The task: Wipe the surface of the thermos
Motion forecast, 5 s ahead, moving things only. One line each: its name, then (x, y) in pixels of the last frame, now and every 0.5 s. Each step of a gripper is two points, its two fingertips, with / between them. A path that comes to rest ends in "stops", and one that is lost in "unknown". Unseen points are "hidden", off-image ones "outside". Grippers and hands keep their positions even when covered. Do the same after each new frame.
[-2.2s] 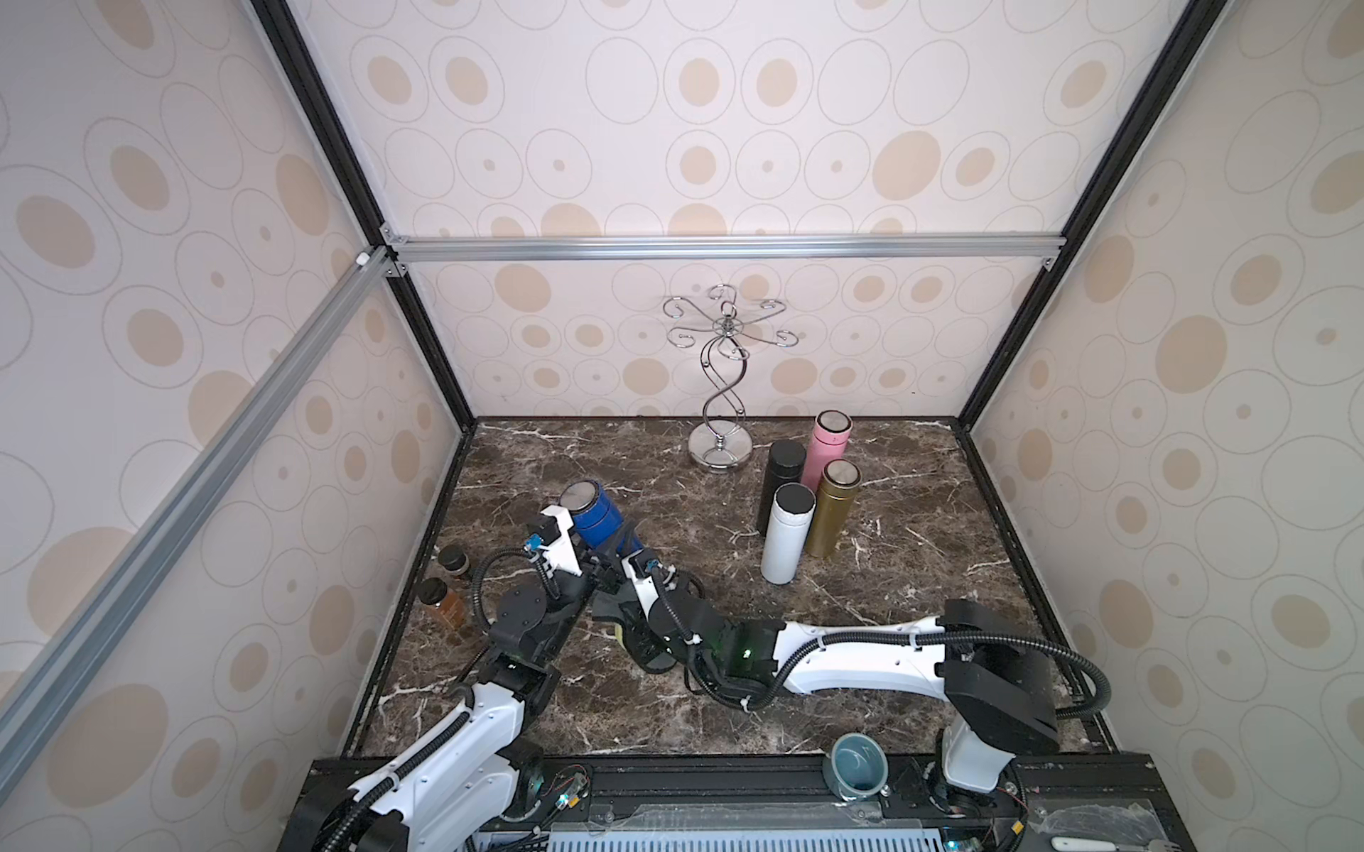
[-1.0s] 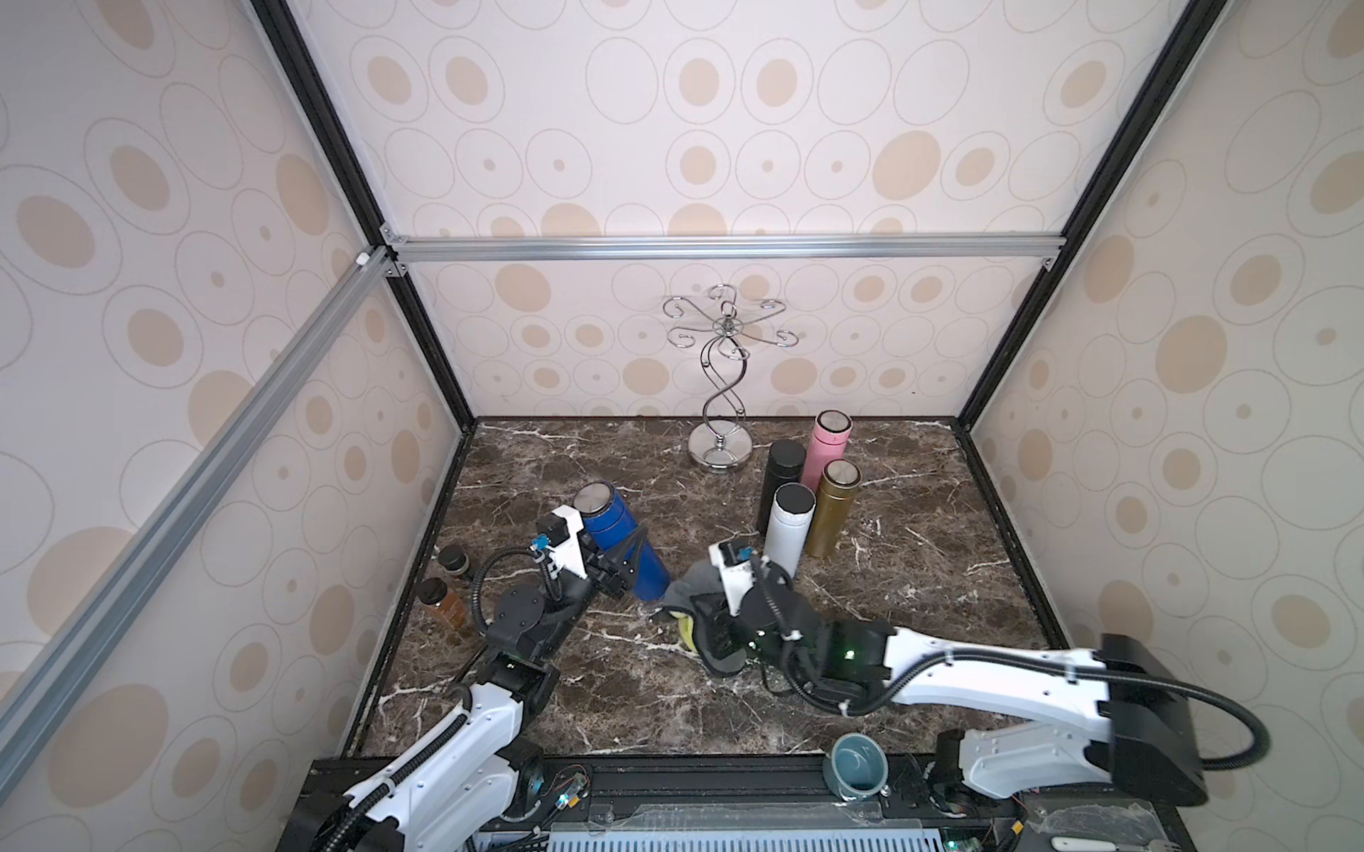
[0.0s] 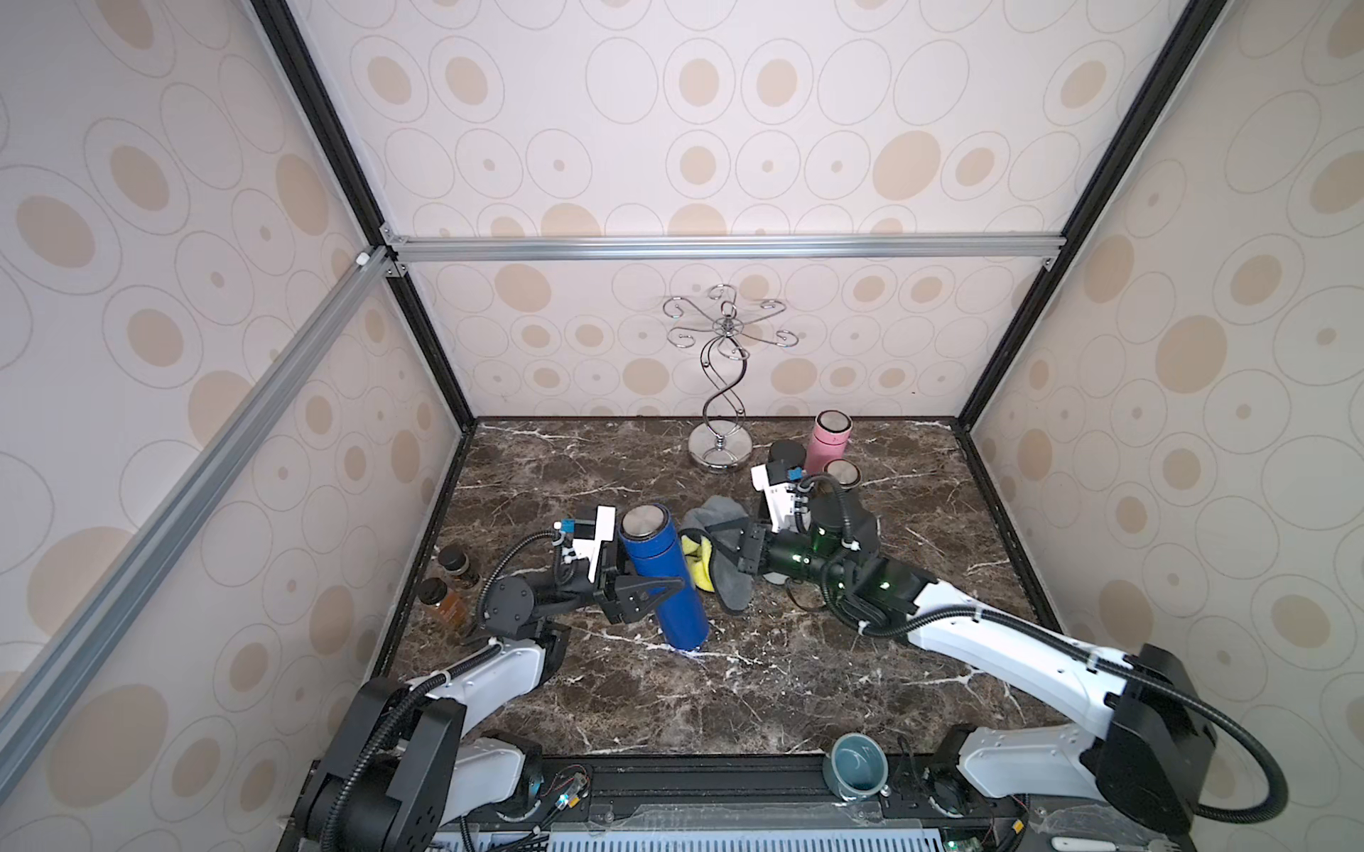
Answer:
blue thermos: (665, 577) (665, 579) (663, 571) (660, 563) (659, 560) (657, 560) (656, 562) (656, 562) (656, 564) (647, 559) (617, 532)
grey and yellow cloth: (718, 552) (711, 571) (721, 589) (722, 584) (706, 564) (692, 506) (662, 496) (662, 491) (661, 504) (668, 535) (686, 569)
left gripper: (650, 560)/(686, 584) (650, 560)/(686, 584) (648, 554)/(685, 576) (644, 549)/(683, 569) (642, 547)/(680, 567) (641, 544)/(682, 560) (641, 545)/(682, 560) (641, 545)/(684, 560) (641, 547)/(683, 562) (632, 543)/(668, 554) (603, 519)/(634, 518)
right gripper: (703, 537)/(708, 526) (693, 556)/(697, 546) (698, 575)/(701, 566) (697, 572)/(700, 561) (683, 553)/(687, 542) (670, 499)/(675, 488) (641, 491)/(645, 481) (641, 486)/(645, 476) (640, 499)/(644, 489) (648, 532)/(652, 521) (667, 562)/(671, 551)

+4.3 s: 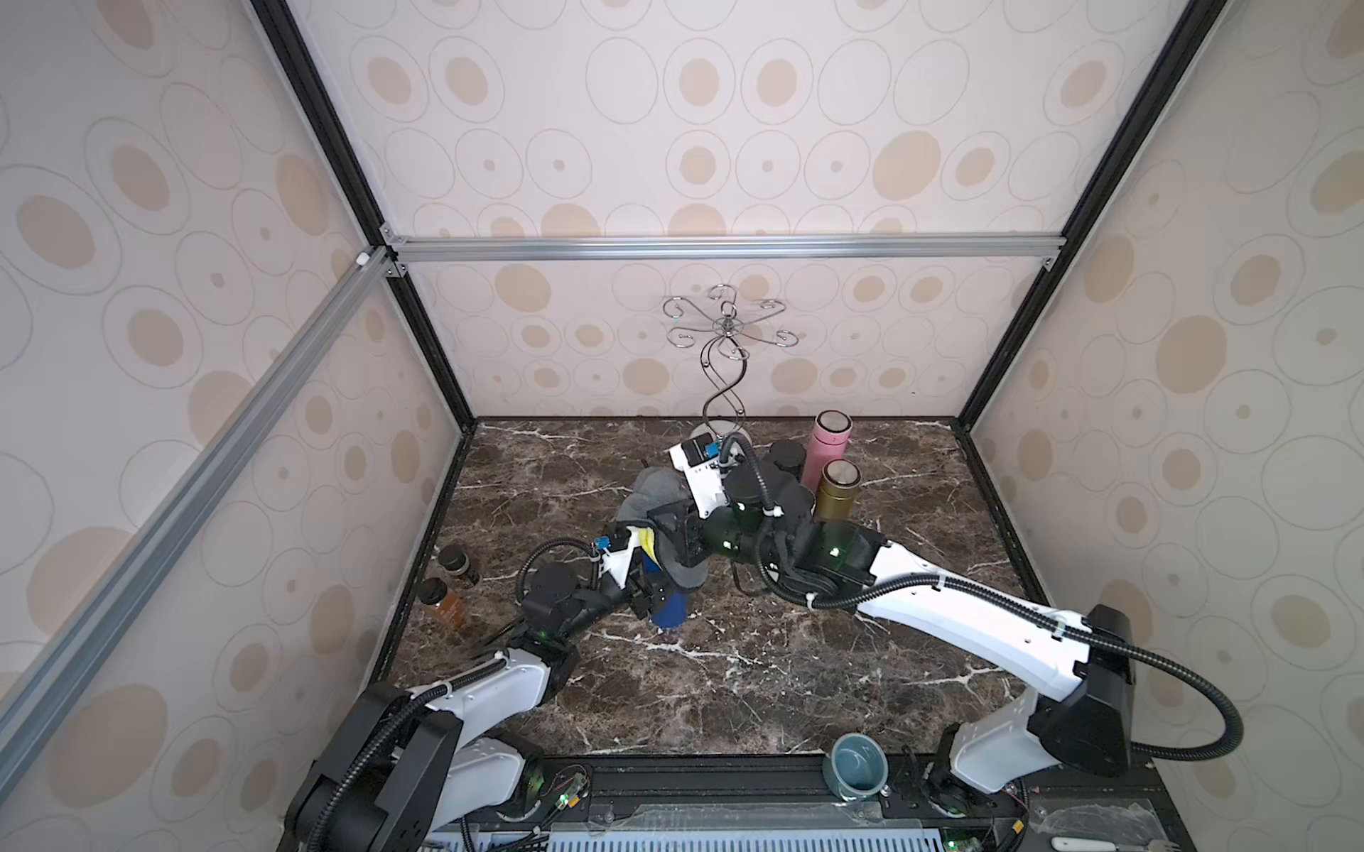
blue thermos: (656, 569) (627, 541) (597, 513) (588, 515) (567, 513) (570, 513) (579, 516) (589, 520) (614, 522) (650, 522) (688, 519)
grey and yellow cloth: (663, 524) (680, 558) (697, 592) (686, 560) (661, 556) (649, 594) (636, 605) (627, 607) (665, 619) (732, 636) (772, 645)
left gripper: (641, 552)/(680, 567) (613, 527)/(646, 530) (584, 503)/(612, 494) (569, 501)/(593, 490) (552, 496)/(571, 486) (555, 498)/(577, 487) (565, 504)/(590, 494) (576, 509)/(604, 502) (601, 511)/(634, 507) (636, 511)/(674, 512) (672, 513)/(711, 521)
right gripper: (641, 522)/(646, 511) (661, 552)/(665, 541) (680, 581)/(684, 571) (676, 547)/(680, 537) (654, 543)/(659, 532) (639, 581)/(642, 571) (623, 590)/(626, 579) (610, 592)/(614, 581) (645, 607)/(650, 597) (711, 624)/(717, 615) (752, 633)/(759, 624)

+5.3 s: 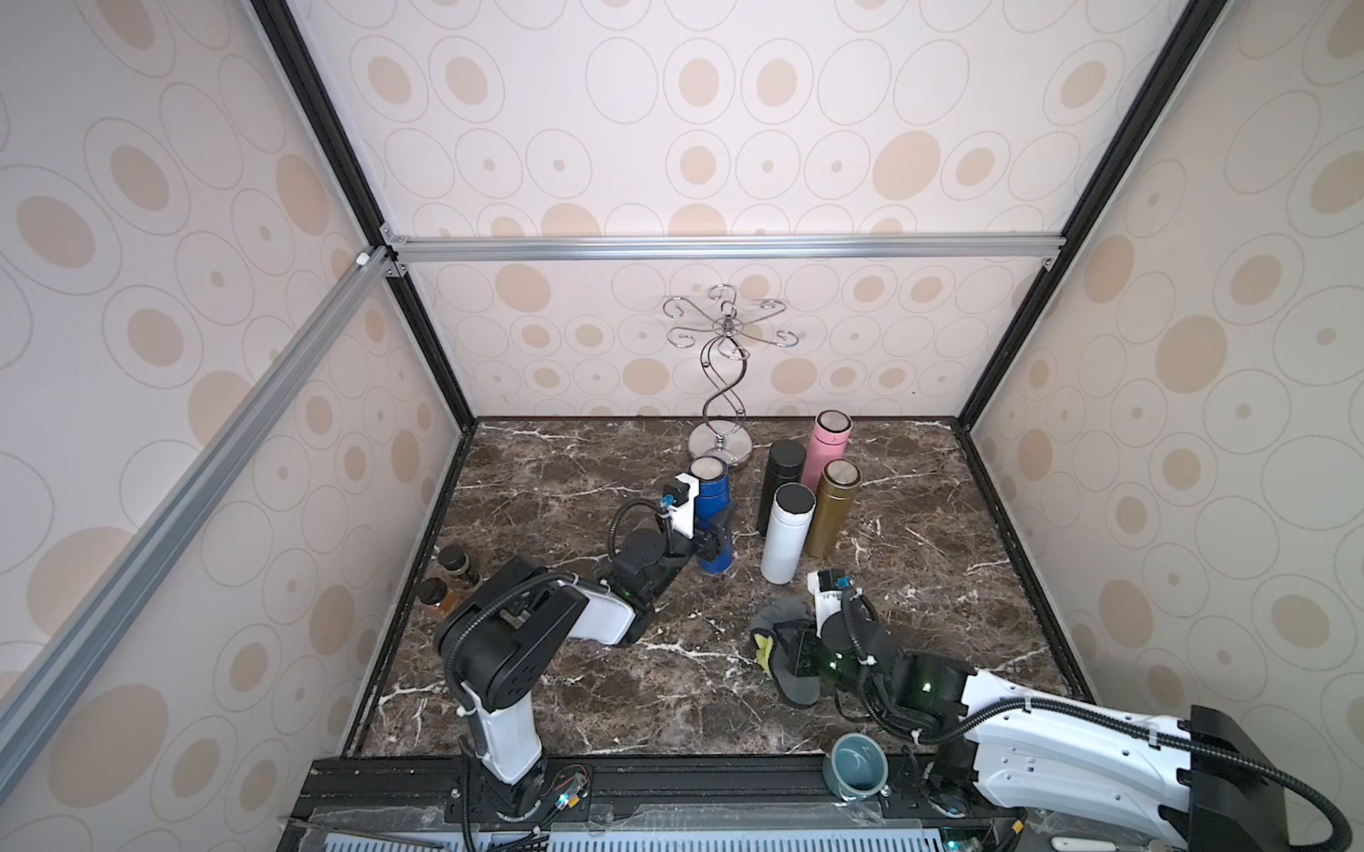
grey and yellow cloth: (784, 648) (795, 652) (797, 653) (797, 654) (798, 653) (799, 652) (797, 650) (794, 646) (778, 640) (765, 607) (774, 636)
left gripper: (695, 515)/(731, 528) (708, 522)/(742, 539) (708, 524)/(744, 541) (708, 524)/(744, 541) (703, 526)/(739, 546) (697, 527)/(733, 553) (681, 535)/(724, 564) (659, 547)/(712, 579) (627, 547)/(687, 561) (593, 536)/(655, 521) (585, 529)/(647, 514)
right gripper: (767, 635)/(774, 626) (778, 637)/(784, 628) (780, 637)/(786, 628) (780, 637)/(786, 628) (781, 637)/(787, 628) (782, 637)/(788, 628) (779, 635)/(786, 627) (775, 633)/(783, 625) (765, 621)/(777, 606) (763, 579)/(772, 554) (776, 580)/(788, 560)

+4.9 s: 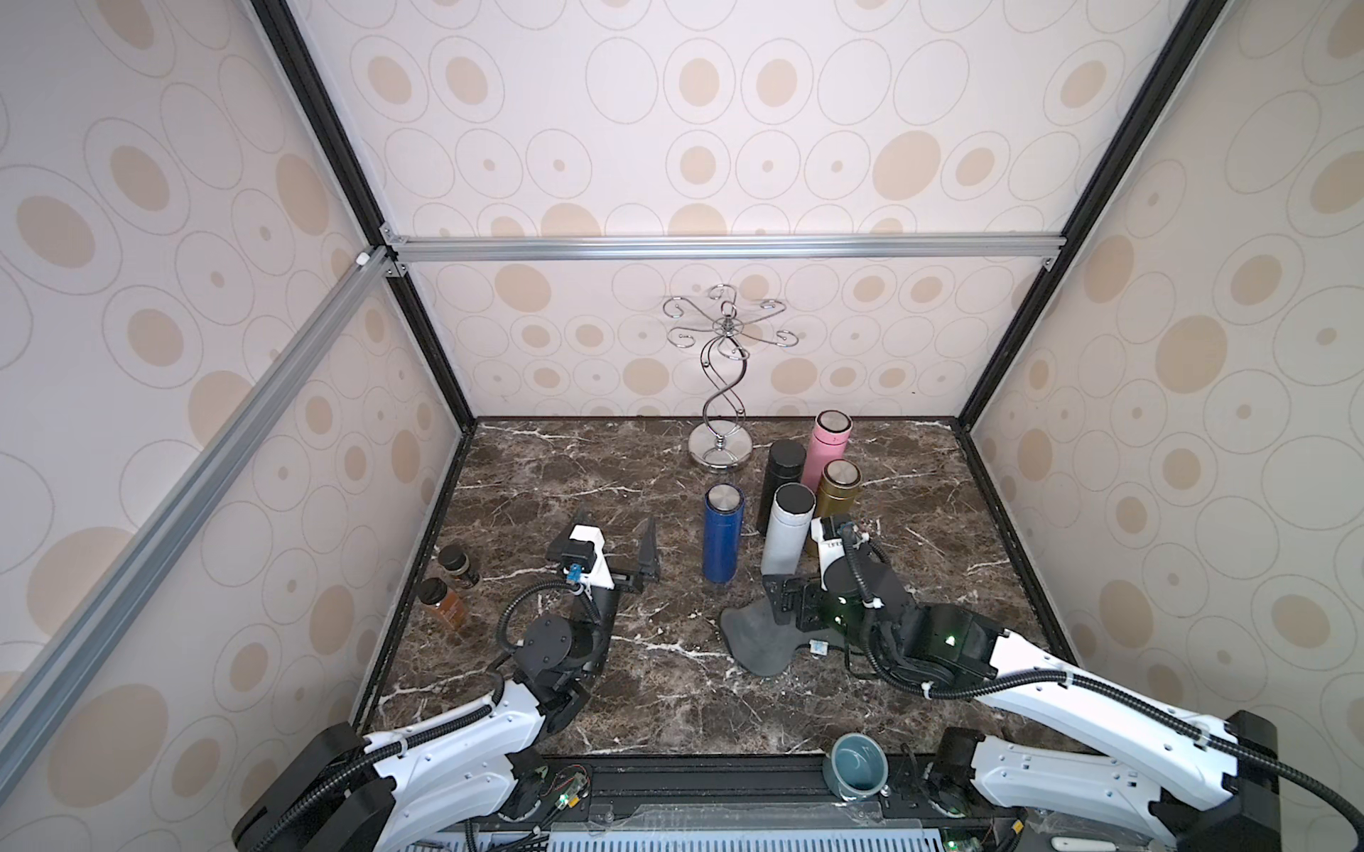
grey and yellow cloth: (771, 635) (784, 641) (797, 646) stops
left gripper: (588, 532)/(650, 518) (574, 513)/(633, 502) (559, 494)/(615, 487) (537, 486)/(590, 479) (522, 505)/(575, 503) (482, 528)/(546, 511) (496, 535)/(558, 532) stops
right gripper: (763, 592)/(774, 573) (829, 531)/(844, 508) (895, 470)/(915, 443) (919, 462)/(944, 432) (901, 513)/(919, 488) (899, 530)/(912, 505) (880, 559)/(891, 533) (867, 558)/(876, 532) (867, 554)/(876, 528) (859, 573)/(865, 547) (864, 558)/(874, 532)

